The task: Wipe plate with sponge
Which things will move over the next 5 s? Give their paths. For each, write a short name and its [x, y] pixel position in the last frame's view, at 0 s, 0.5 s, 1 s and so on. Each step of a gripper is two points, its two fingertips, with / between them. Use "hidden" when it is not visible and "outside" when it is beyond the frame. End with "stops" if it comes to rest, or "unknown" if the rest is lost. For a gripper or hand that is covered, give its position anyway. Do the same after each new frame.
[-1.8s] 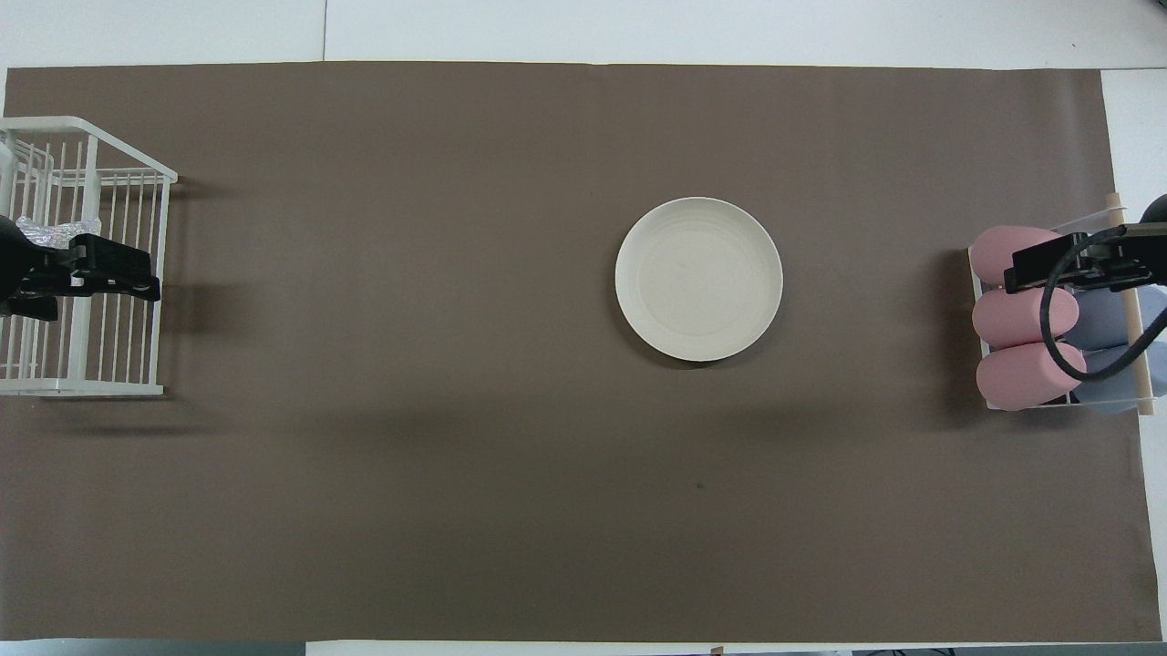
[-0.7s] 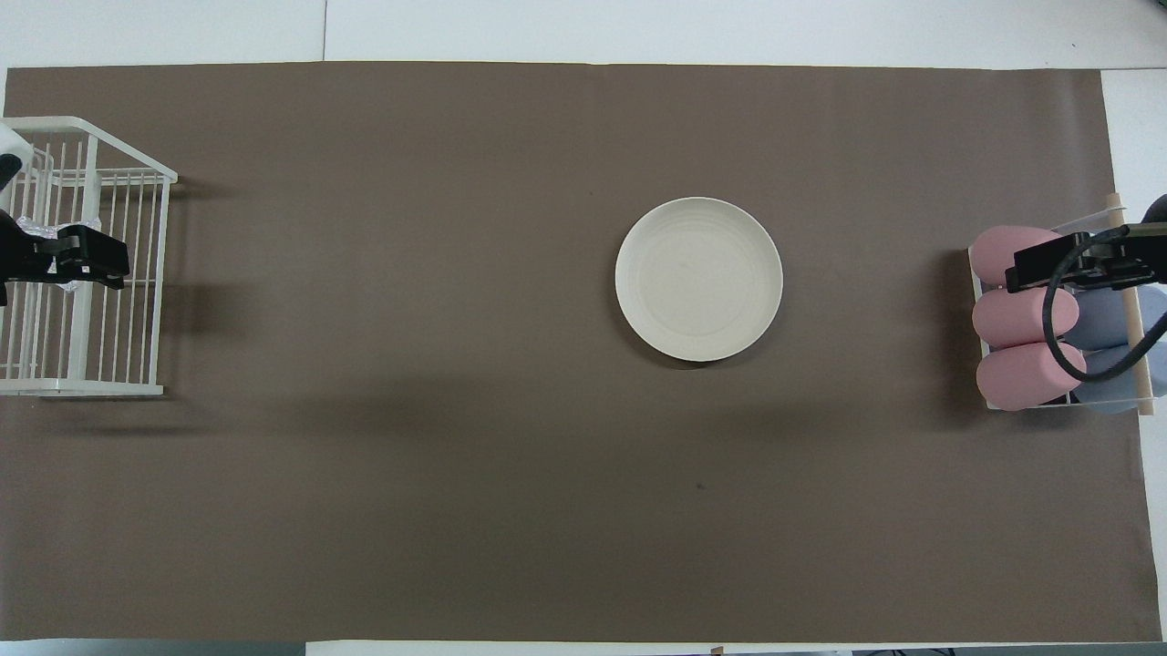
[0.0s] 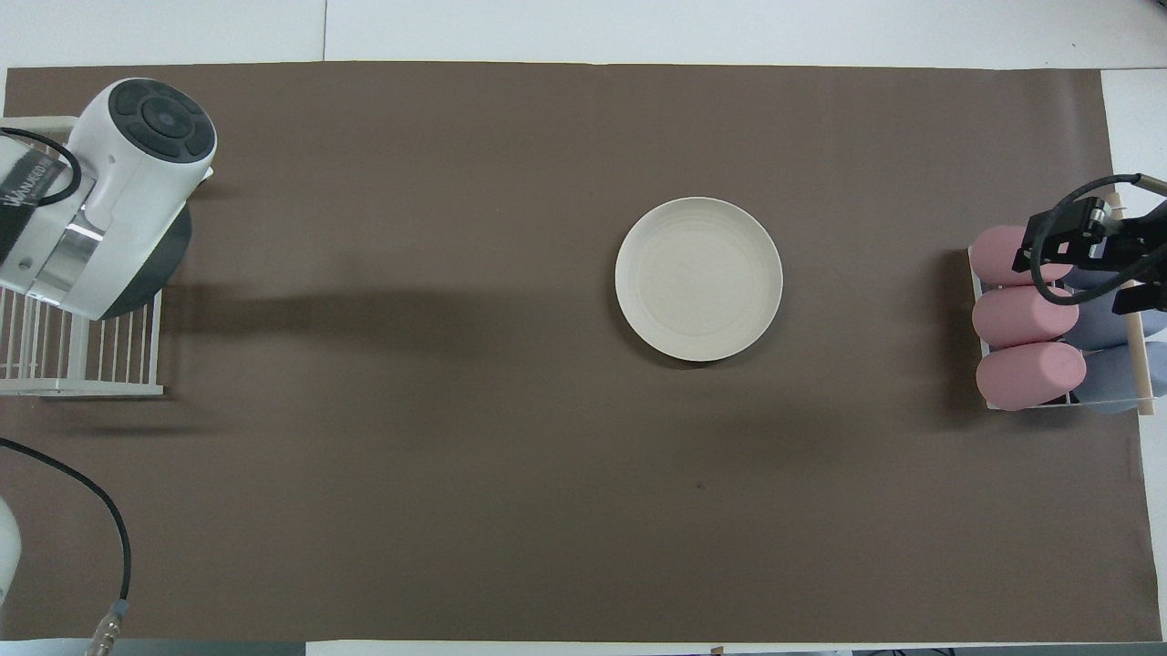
silver mesh sponge: hidden [40, 253] hidden hidden [140, 261] [180, 246] [303, 255] [381, 273] [486, 324] [536, 356] [541, 368]
robot's left gripper: [112, 252]/[11, 240] [112, 249]/[30, 237] [64, 238]/[58, 237] [34, 225]/[27, 224] [128, 234]/[122, 235] [184, 209]/[180, 212] [290, 223]/[288, 227] [394, 263]/[393, 267] [480, 313]/[480, 316] [511, 345]/[511, 347] [515, 353]/[515, 355]
robot's right gripper: [1120, 295]/[1025, 255] [1093, 314]/[1023, 238] [1071, 328]/[1021, 239] [1047, 341]/[1006, 248] [948, 354]/[919, 255] [922, 363]/[893, 262] [902, 381]/[868, 281] [862, 373]/[837, 271] [733, 417]/[712, 316] [643, 429]/[629, 328] [595, 430]/[578, 333]

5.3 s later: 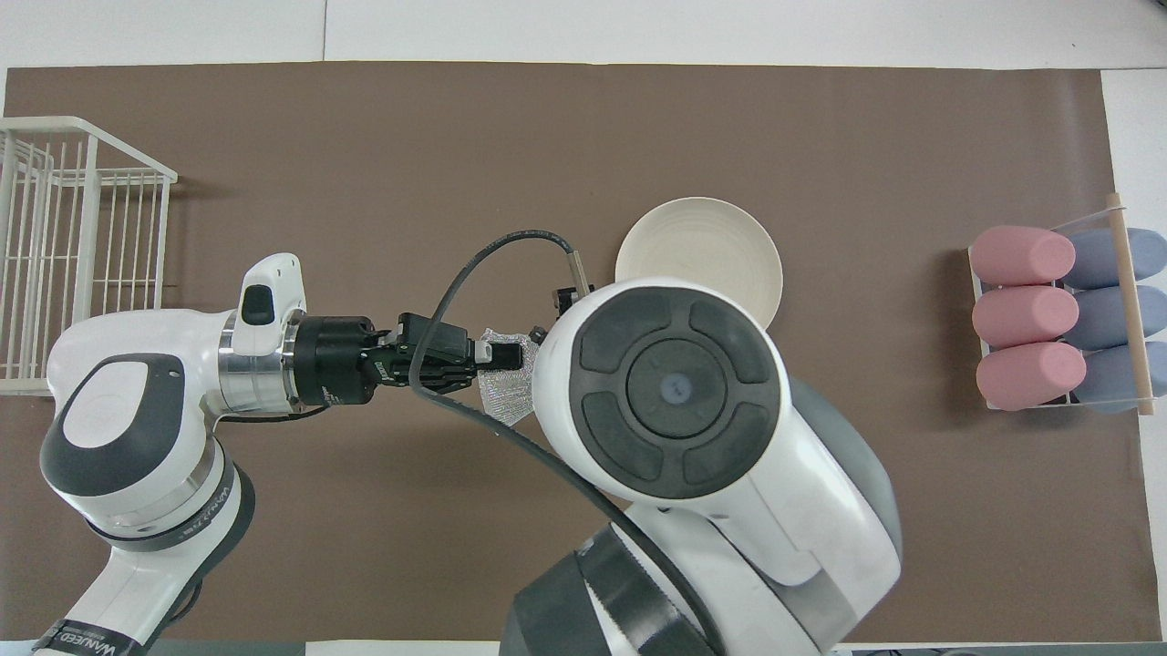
silver mesh sponge: [540, 374] [538, 380] [536, 384] [553, 369] [660, 309] [670, 309] [690, 312] [706, 309] [679, 317] [704, 310] [663, 323]
robot's left gripper: [515, 355]/[515, 358] [515, 359]/[515, 361] [515, 364]/[515, 366] [508, 359]/[507, 382] [480, 358]/[474, 389] [404, 362]/[383, 385] [339, 363]/[291, 369] [296, 345]/[236, 346] [287, 334]/[226, 336] stops
robot's right gripper: [581, 427]/[564, 332] [575, 416]/[564, 355] [565, 382]/[563, 370] [577, 374]/[575, 365] [688, 296]/[686, 289] [684, 308]/[682, 302] [731, 290]/[728, 285] [695, 304]/[693, 299] [722, 293]/[719, 288] [714, 296]/[711, 291] [684, 308]/[681, 303]

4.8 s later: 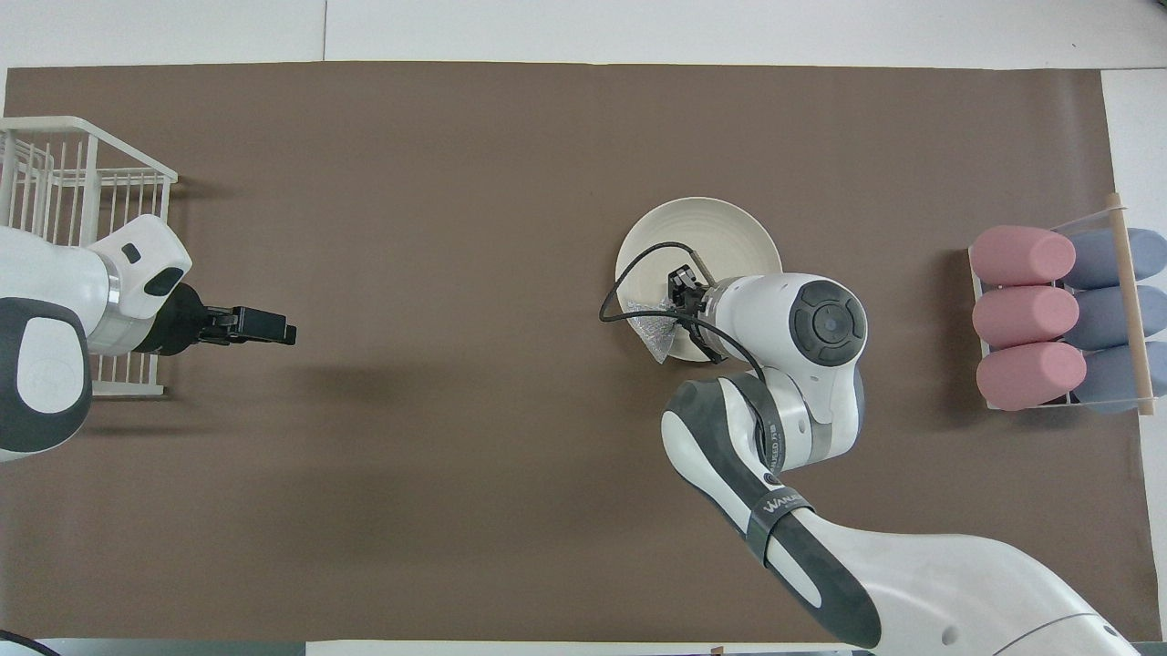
silver mesh sponge: [655, 326] [680, 318] [794, 329] [709, 340] [633, 337] [633, 335] [633, 335] [632, 337] [631, 343] [632, 344] [611, 334]
robot's left gripper: [286, 333]/[225, 335] [286, 332]/[225, 334] [343, 302]/[300, 322] [378, 282]/[360, 319] [422, 292]/[413, 330] [529, 304]/[509, 333] [616, 315]/[584, 344] [627, 322]/[607, 342] [621, 331]/[620, 333] [621, 331]/[619, 333] [597, 329]/[595, 331]
robot's right gripper: [682, 312]/[679, 307] [701, 305]/[698, 300] [825, 313]/[820, 306] [737, 330]/[734, 321] [671, 333]/[670, 324] [670, 333]/[669, 324] [670, 333]/[669, 324] [670, 333]/[669, 324] [669, 334]/[668, 325] [718, 363]/[697, 310] [952, 323]/[875, 260]

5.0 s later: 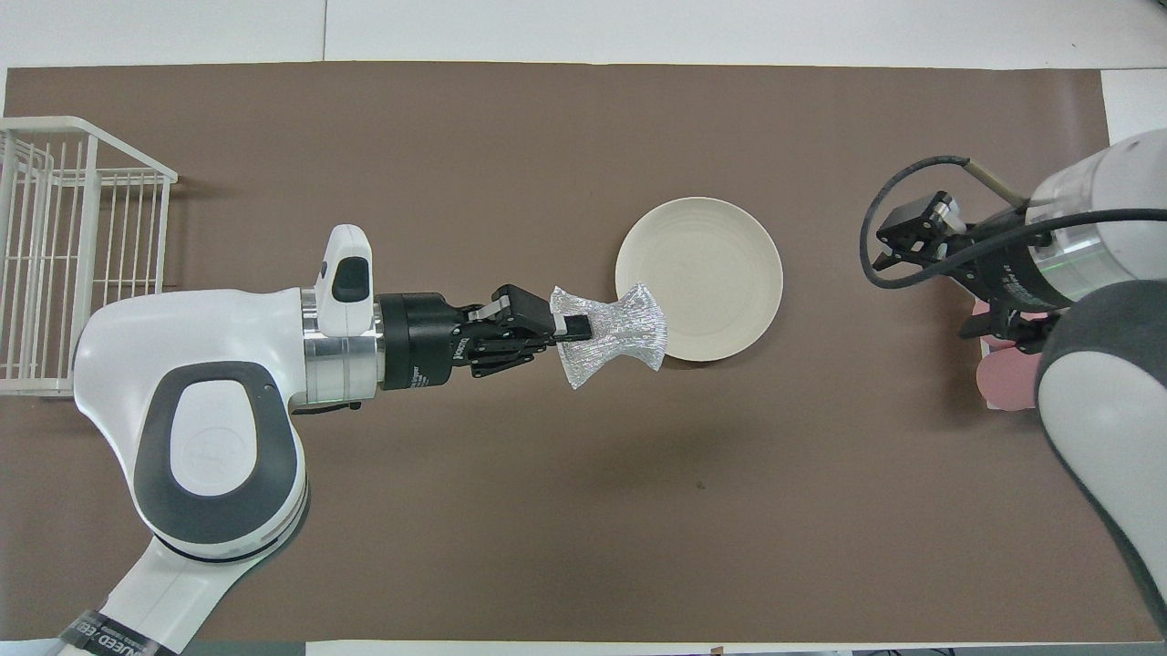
silver mesh sponge: [609, 333] [510, 314] [348, 334] [257, 344] hidden hidden [22, 257] hidden hidden hidden hidden
robot's left gripper: [590, 327]/[589, 329] [458, 306]/[456, 308] [340, 332]/[337, 333] [199, 321]/[195, 321] [97, 307]/[93, 306] [54, 271]/[50, 270] [44, 258]/[41, 258] [66, 261]/[55, 260] [104, 257]/[23, 246] [116, 248]/[20, 236] [91, 236]/outside
robot's right gripper: [964, 320]/[885, 258] [1076, 285]/[979, 270] [1100, 278]/[1003, 282] [1109, 281]/[1012, 287] [1109, 281]/[1013, 291] [1123, 279]/[1026, 284] stops

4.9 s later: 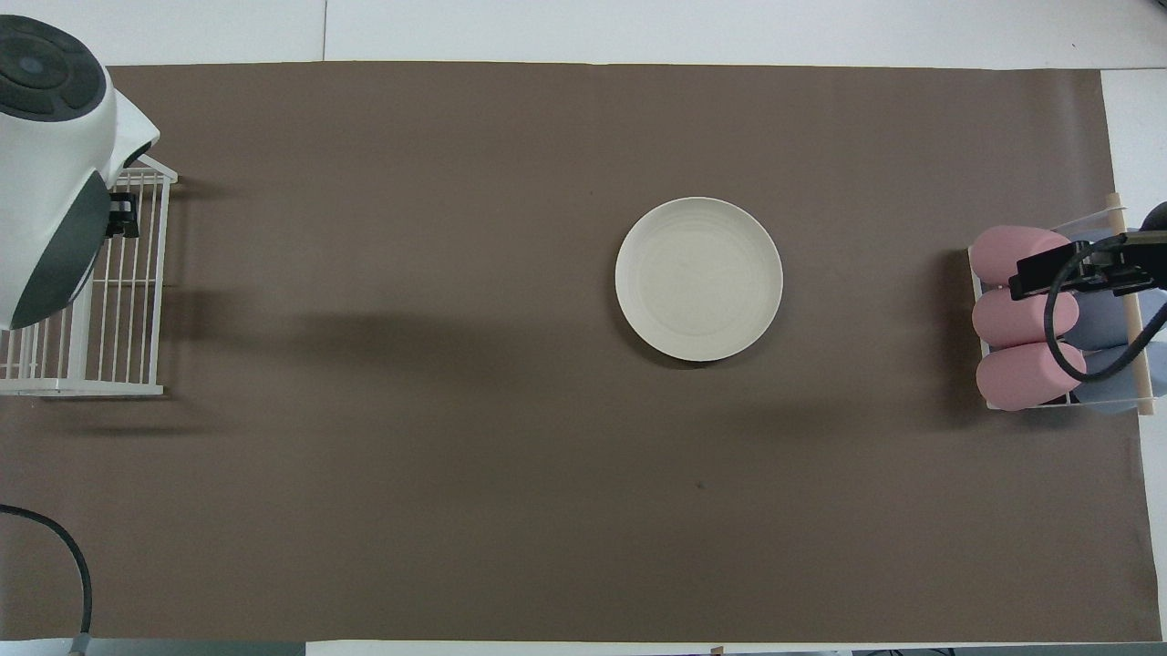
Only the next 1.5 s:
robot's left gripper: [84, 233]/outside [82, 253]/outside [99, 287]/outside [135, 305]/[35, 316]

